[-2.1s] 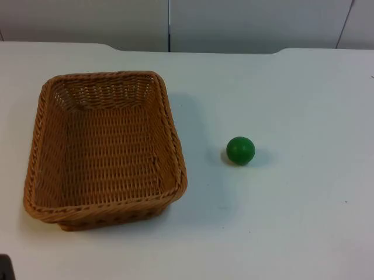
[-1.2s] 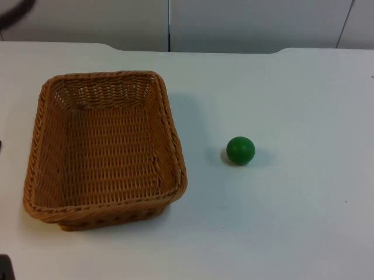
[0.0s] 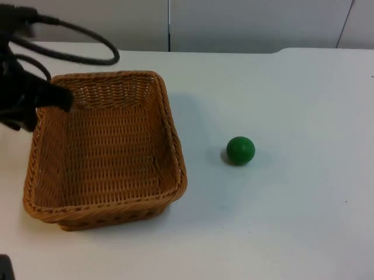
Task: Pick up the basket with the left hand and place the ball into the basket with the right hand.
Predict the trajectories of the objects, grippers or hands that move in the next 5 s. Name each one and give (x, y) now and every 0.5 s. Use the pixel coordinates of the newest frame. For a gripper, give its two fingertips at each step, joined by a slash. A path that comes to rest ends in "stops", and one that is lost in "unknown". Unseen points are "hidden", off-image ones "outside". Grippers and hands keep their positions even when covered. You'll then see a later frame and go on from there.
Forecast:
brown wicker basket: (105, 149) (105, 149) (105, 149) (102, 141) (99, 131) (102, 120) (116, 108) (136, 91) (150, 82) stops
left gripper: (32, 130)/(18, 129) (59, 121)/(17, 120) (66, 144)/(29, 143) (62, 132)/(33, 131) (56, 112)/(35, 110) (55, 96)/(40, 94) (64, 88)/(47, 88) (80, 76)/(62, 77) (91, 67)/(72, 69) stops

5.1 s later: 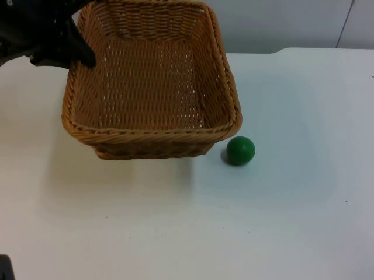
right gripper: outside outside outside outside outside outside (300, 123)/(299, 114) (284, 143)/(278, 133) (268, 159)/(260, 148) (256, 155)/(254, 144) (244, 152)/(248, 140)

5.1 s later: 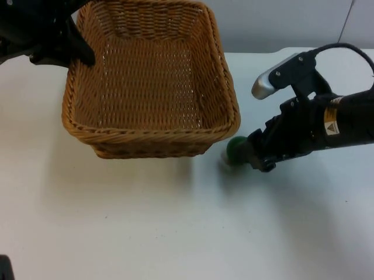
green ball: (241, 150) (241, 150) (241, 150) (266, 98) (291, 45) hidden hidden hidden (153, 22) (152, 27) (151, 33)
right gripper: (241, 152)/(247, 139) (230, 162)/(245, 144) (223, 159)/(237, 143) (247, 107)/(261, 92) (270, 56)/(284, 41) outside outside outside (132, 30)/(147, 17) (126, 38)/(144, 20) (120, 46)/(140, 23)

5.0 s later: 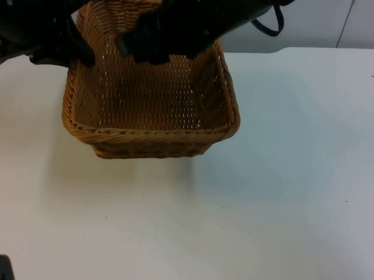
brown wicker basket: (151, 80) (150, 82) (150, 82) (150, 83) (164, 102) (167, 140) stops
green ball: (151, 33) (173, 66) (183, 60) (183, 61) (198, 83) (199, 120) (199, 118) (197, 118) (195, 118) stops
left gripper: (92, 64)/(73, 66) (92, 65)/(73, 66) (92, 65)/(73, 66) (93, 65)/(74, 68) (110, 88)/(92, 90) (117, 124)/(100, 126) (131, 113)/(98, 127) outside outside outside outside

